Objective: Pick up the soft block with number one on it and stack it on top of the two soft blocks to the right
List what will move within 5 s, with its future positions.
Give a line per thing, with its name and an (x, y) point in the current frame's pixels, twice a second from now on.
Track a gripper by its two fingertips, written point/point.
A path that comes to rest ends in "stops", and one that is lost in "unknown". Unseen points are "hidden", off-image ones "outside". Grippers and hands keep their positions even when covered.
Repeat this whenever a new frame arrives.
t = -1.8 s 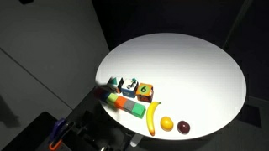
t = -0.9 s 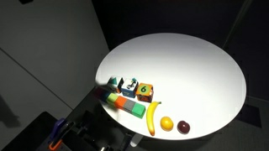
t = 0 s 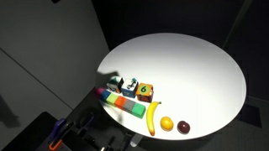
gripper: outside/(59, 3) (84, 10)/(66, 10) (86, 12)/(68, 12) (86, 16)/(69, 16) (94, 34)/(77, 32) (99, 49)/(81, 45) (104, 61)/(88, 56) (109, 69)/(93, 64) (111, 72)/(96, 68) stops

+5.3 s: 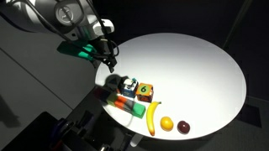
white soft block with teal triangle: (115, 84) (115, 84) (115, 84) (115, 84) (115, 84) (115, 84) (116, 84) (117, 85) (117, 83) (119, 79) (123, 74)
gripper: (112, 72)/(97, 68) (114, 75)/(100, 72) (116, 78)/(103, 75) (119, 79)/(106, 76) (119, 81)/(107, 79) (120, 82)/(108, 80) (120, 84)/(108, 82) (119, 85)/(111, 83) (116, 83)/(113, 83) (114, 76)/(112, 76) (115, 69)/(113, 69)

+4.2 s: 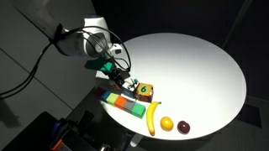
white soft block with teal triangle: (117, 82) (121, 77) (125, 72) (130, 70) (134, 76) (136, 81) (136, 84) (136, 85) stops
gripper: (115, 81)/(113, 81) (114, 73)/(112, 73) (118, 67)/(116, 67) (126, 66)/(124, 66) (132, 72)/(131, 72) (132, 76)/(130, 76) (131, 80)/(130, 79) (134, 80)/(131, 79) (135, 82)/(132, 81) (139, 84)/(128, 79) (140, 83)/(125, 77)

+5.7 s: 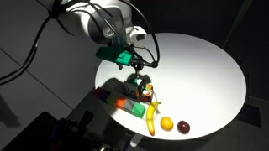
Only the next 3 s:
gripper: (137, 74)/(122, 70) (133, 62)/(118, 59) (126, 58)/(111, 55) (115, 58)/(100, 55) (108, 56)/(92, 53) (108, 56)/(91, 54) unknown

